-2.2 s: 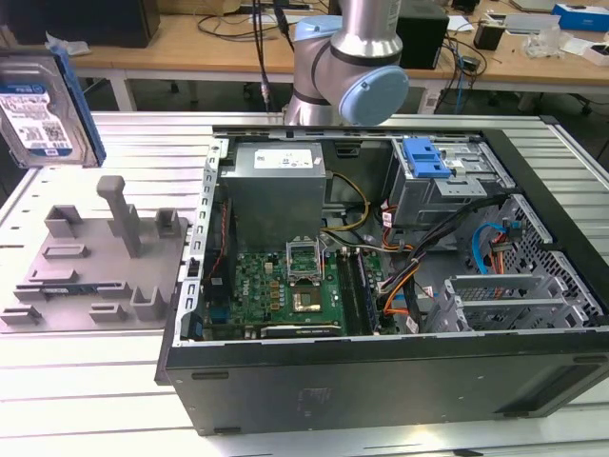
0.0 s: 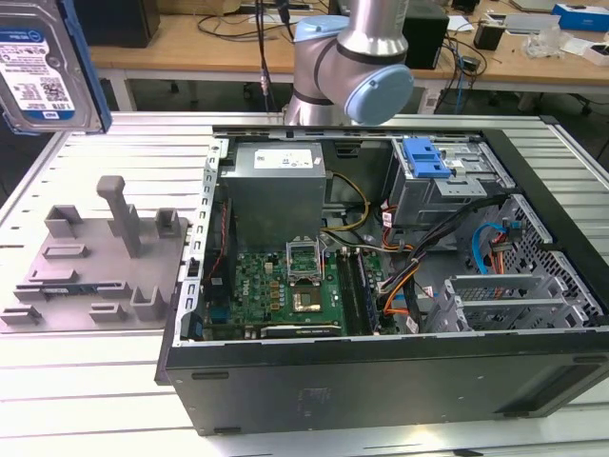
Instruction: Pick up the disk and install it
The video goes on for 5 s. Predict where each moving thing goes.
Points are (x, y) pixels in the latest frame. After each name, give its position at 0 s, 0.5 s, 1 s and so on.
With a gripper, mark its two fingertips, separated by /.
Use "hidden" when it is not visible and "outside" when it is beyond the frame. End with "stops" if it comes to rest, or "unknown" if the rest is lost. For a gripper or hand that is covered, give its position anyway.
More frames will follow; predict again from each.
hard disk in blue caddy: (42, 67) (59, 69) (80, 74) (104, 81) (127, 88) (152, 96) (179, 104) (205, 111) (232, 119) (265, 127) (302, 135)
gripper: outside (11, 32)/outside (35, 37)/(23, 48) (63, 42)/(53, 54) (87, 48)/(77, 61) (105, 55)/(96, 68) (134, 63)/(127, 77) (163, 70)/(157, 85) (198, 79)/(194, 95) (227, 85)/(225, 101) (269, 92)/(269, 110)

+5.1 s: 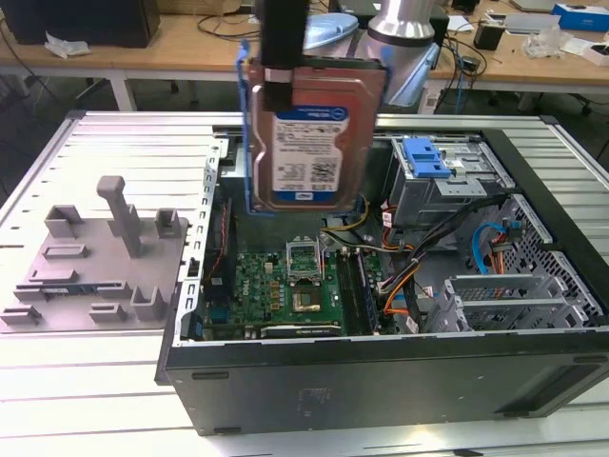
hard disk in blue caddy: (309, 137) (351, 147) (380, 153) (388, 154) (397, 155) (404, 157) (406, 161) (413, 172) (428, 177) (449, 180) (476, 183)
gripper: (275, 93)/(275, 111) (322, 102)/(326, 120) (364, 108)/(371, 127) (369, 108)/(376, 127) (369, 108)/(376, 127) (370, 108)/(376, 127) (372, 113)/(379, 133) (378, 124)/(386, 145) (387, 126)/(396, 148) (418, 131)/(428, 153) (444, 133)/(457, 155)

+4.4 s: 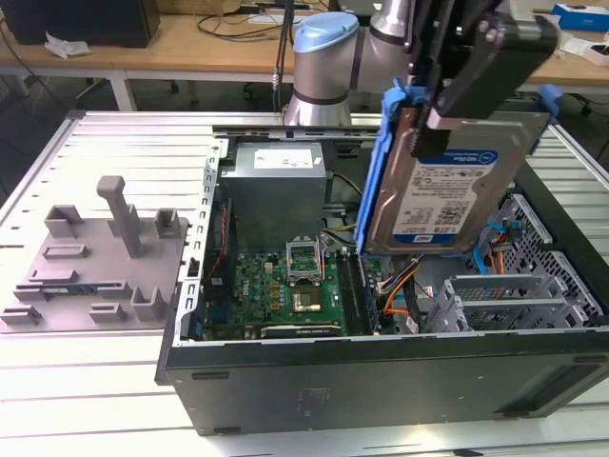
hard disk in blue caddy: (443, 180) (470, 182) (501, 185) (536, 188) (561, 189) (564, 189) (565, 192) (566, 194) (564, 197) (563, 200) (562, 203)
gripper: (407, 130)/(416, 152) (437, 132)/(449, 155) (468, 134)/(483, 157) (516, 137)/(533, 160) (543, 139)/(563, 161) (544, 139)/(563, 161) (545, 139)/(565, 162) (545, 143)/(564, 166) (542, 144)/(560, 168) (540, 149)/(558, 173) (541, 154)/(559, 179)

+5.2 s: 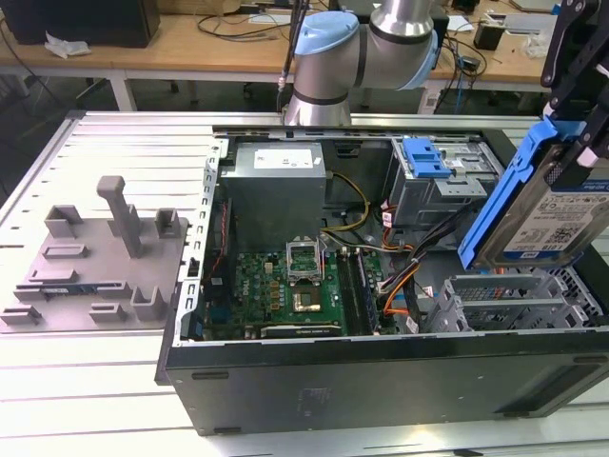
hard disk in blue caddy: (561, 204) (561, 205) (560, 207) (559, 209) (558, 212) (558, 215) (556, 218) (554, 222) (553, 225) (552, 228) (551, 230)
gripper: (541, 156)/(559, 181) (541, 157)/(559, 181) (540, 159)/(558, 183) (540, 162)/(558, 186) (540, 165)/(557, 190) (540, 169)/(557, 194) (538, 172)/(555, 197) (536, 177)/(553, 202) (535, 180)/(551, 205) (534, 183)/(550, 208) (533, 186)/(549, 211)

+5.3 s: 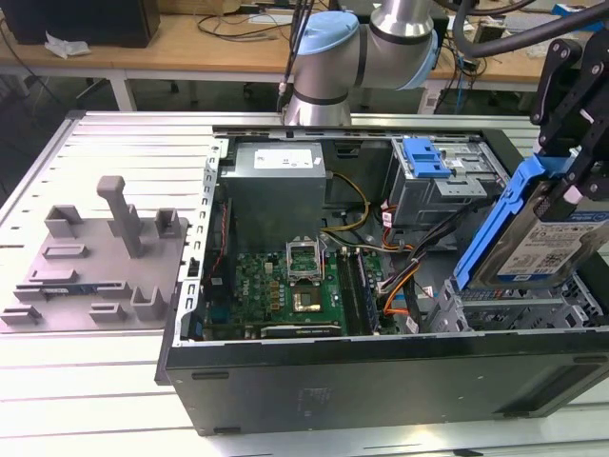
hard disk in blue caddy: (550, 231) (548, 235) (545, 239) (542, 243) (539, 249) (535, 254) (530, 262) (512, 285) (485, 316) stops
gripper: (532, 188)/(548, 213) (530, 192)/(546, 217) (529, 196)/(544, 221) (525, 203)/(541, 228) (522, 210)/(537, 235) (519, 216)/(533, 241) (516, 226)/(530, 252) (512, 228)/(529, 261) stops

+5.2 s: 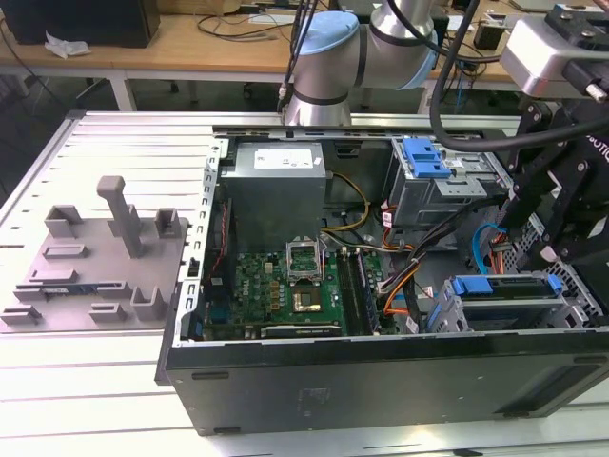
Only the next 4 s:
gripper: (510, 227)/(530, 265) (497, 206)/(516, 239) (495, 209)/(515, 240) (498, 216)/(517, 238) (497, 213)/(512, 228) (512, 206)/(528, 219) (529, 205)/(547, 216) (537, 202)/(554, 213) (537, 202)/(553, 213)

